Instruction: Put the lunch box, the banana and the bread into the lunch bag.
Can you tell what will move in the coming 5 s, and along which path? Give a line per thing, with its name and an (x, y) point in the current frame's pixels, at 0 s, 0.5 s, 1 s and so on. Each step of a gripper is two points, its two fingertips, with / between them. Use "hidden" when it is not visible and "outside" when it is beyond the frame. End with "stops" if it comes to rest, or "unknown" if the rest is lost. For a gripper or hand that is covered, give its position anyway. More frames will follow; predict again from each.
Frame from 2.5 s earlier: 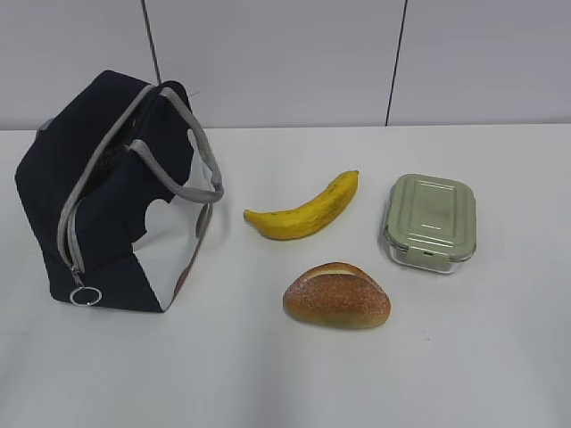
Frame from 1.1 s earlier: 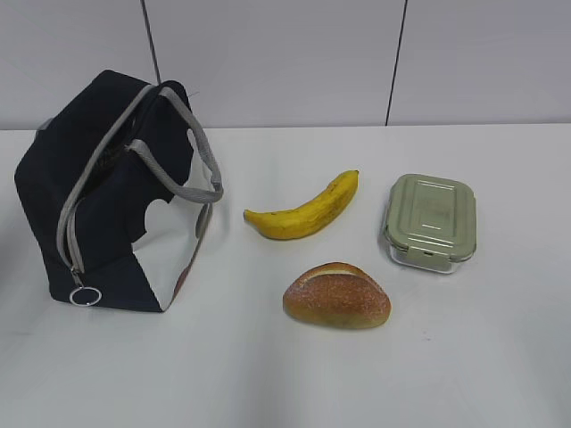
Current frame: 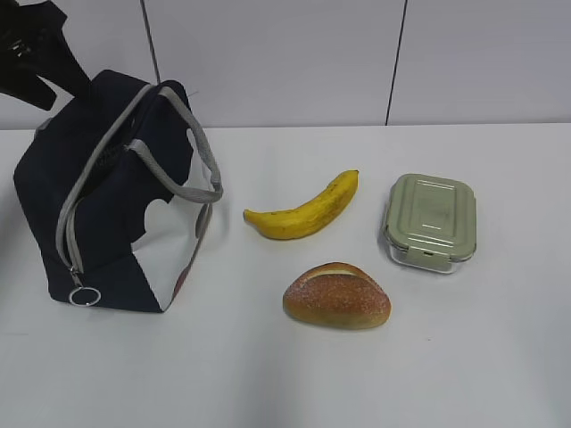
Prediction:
navy and white lunch bag: (116, 192) (116, 192) (116, 192) (117, 192) (122, 190) (128, 186) stops
robot's left gripper: (58, 102)/(87, 93) (81, 123)/(106, 115) (84, 112)/(106, 105) (90, 114)/(95, 113) (107, 105)/(107, 105) (112, 101)/(112, 101) stops
robot's right gripper: outside outside outside outside outside outside outside outside (528, 219)/outside (466, 167)/(516, 180) (498, 169)/(529, 193)

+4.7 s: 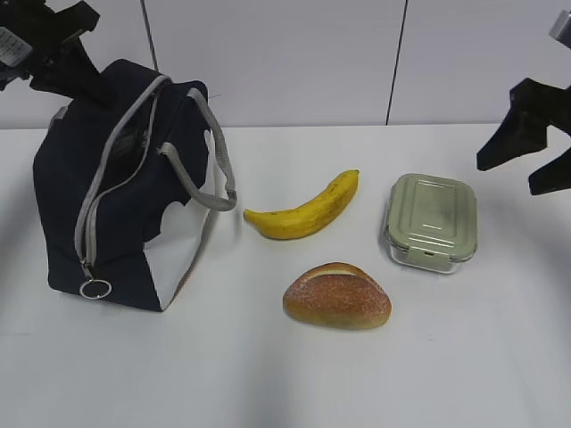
navy and white lunch bag: (128, 186) (128, 186) (128, 186) (128, 186) (128, 186) (128, 186) (128, 186) (128, 186) (128, 186) (133, 186) (141, 185)
green-lidded lunch box: (430, 223) (430, 223) (430, 223) (430, 223) (430, 223) (430, 223) (428, 219) (424, 189) (348, 95) (240, 54) (193, 112)
robot's right gripper: (484, 169)/(529, 187) (488, 192)/(514, 215) (470, 210)/(492, 232) (459, 210)/(482, 230) (454, 211)/(475, 232) (445, 213)/(459, 229) (444, 212)/(457, 227) (441, 179)/(454, 195) (372, 80)/(386, 102) (261, 3)/(280, 34) (192, 77)/(219, 101)

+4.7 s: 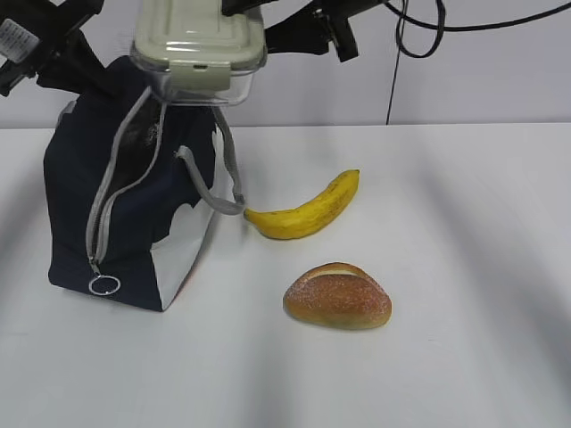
navy and white lunch bag: (136, 185) (144, 185) (148, 185) (148, 185) (148, 185) (148, 186) (145, 186) (141, 187) stops
green-lidded lunch box: (199, 46) (190, 149) (180, 156) (171, 171) (164, 185) (162, 196) (155, 210) (152, 212) hidden hidden hidden
robot's right gripper: (224, 15)/(246, 47) (209, 115)/(237, 134) (194, 127)/(225, 141) (169, 138)/(202, 147) (155, 168)/(186, 176) (143, 187)/(180, 196) (168, 126)/(210, 129) (216, 73)/(260, 71) (331, 125)/(374, 132) (320, 175)/(359, 188) (303, 188)/(338, 203)

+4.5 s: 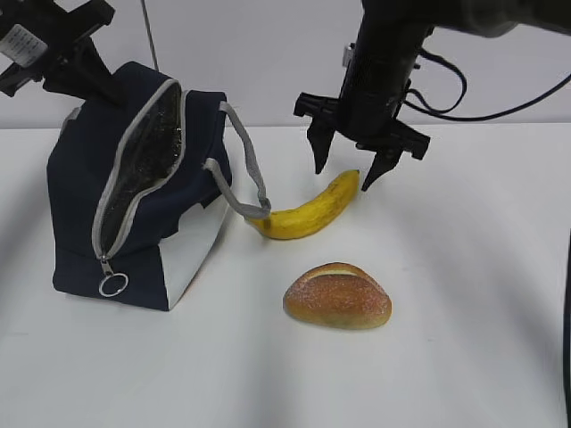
navy and white lunch bag: (139, 187) (139, 187) (139, 187) (140, 187) (141, 186) (143, 185) stops
yellow banana: (307, 212) (306, 213) (305, 213) (303, 181) (300, 128) (291, 73) (246, 76) (209, 139) (194, 185) (164, 193) (151, 192)
robot's right gripper: (321, 172)/(360, 185) (303, 188)/(338, 203) (301, 202)/(335, 217) (306, 203)/(326, 213) (322, 151)/(345, 152) (298, 44)/(322, 44) (215, 11)/(242, 21) (189, 123)/(215, 128) (195, 169)/(221, 172) (163, 156)/(205, 161) (175, 86)/(221, 86)

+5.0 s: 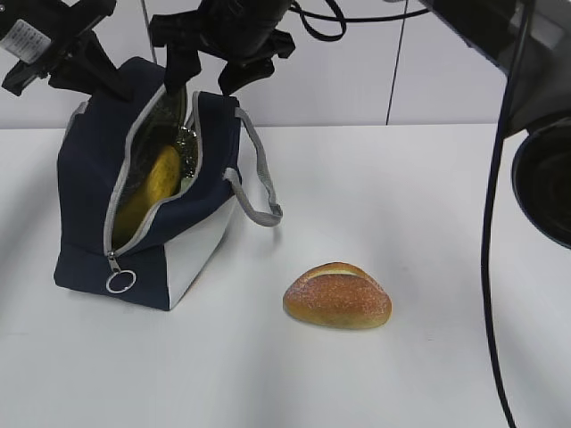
brown bread roll: (337, 297) (337, 297) (337, 297) (337, 297) (337, 297) (337, 296) (334, 292) (338, 290) (353, 272) (287, 226) (221, 181)
robot's right gripper: (175, 86)/(221, 86) (240, 115)/(283, 102) (346, 221)/(381, 190) (379, 276)/(400, 232) (354, 292)/(371, 243) (339, 316)/(348, 265) (327, 312)/(335, 267) (333, 306)/(337, 274) (362, 273)/(366, 241) (254, 128)/(277, 106) (173, 108)/(205, 103)

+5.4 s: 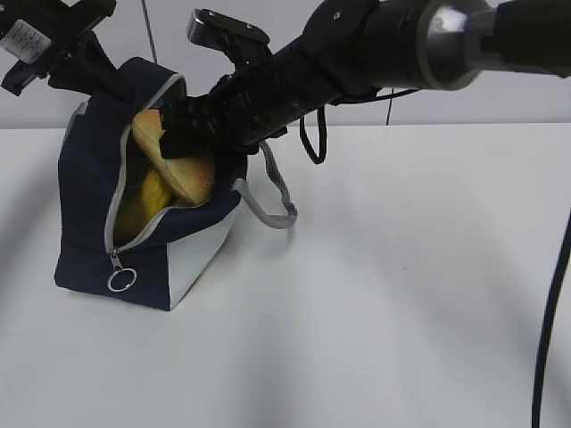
navy and white lunch bag: (150, 185) (154, 185) (153, 184) (153, 184) (153, 184) (153, 184) (161, 180) (217, 167) (241, 160) (248, 167) (254, 179)
yellow banana: (148, 199) (149, 196) (150, 190) (151, 187) (151, 186) (151, 186) (161, 182) (207, 162) (235, 165) hidden hidden
brown bread roll: (175, 157) (181, 160) (198, 168) (205, 169) (208, 170) (209, 170) (209, 167) (236, 157) (258, 150) (264, 157) (264, 168)
robot's left gripper: (129, 98)/(129, 98) (133, 94)/(133, 94) (134, 93)/(134, 93) (135, 93)/(135, 93) (135, 93)/(135, 93) (135, 93)/(135, 93) (134, 93)/(134, 93) (183, 87)/(183, 87) (224, 83)/(224, 83) (228, 95)/(228, 95) (222, 108)/(222, 108)
robot's right gripper: (169, 149)/(199, 148) (163, 157)/(204, 155) (156, 135)/(203, 126) (198, 111)/(239, 105) (250, 127)/(290, 131) (229, 151)/(255, 160) (239, 153)/(240, 153) (274, 94)/(275, 94) (297, 90)/(298, 90) (299, 90)/(299, 90) (299, 116)/(300, 116)

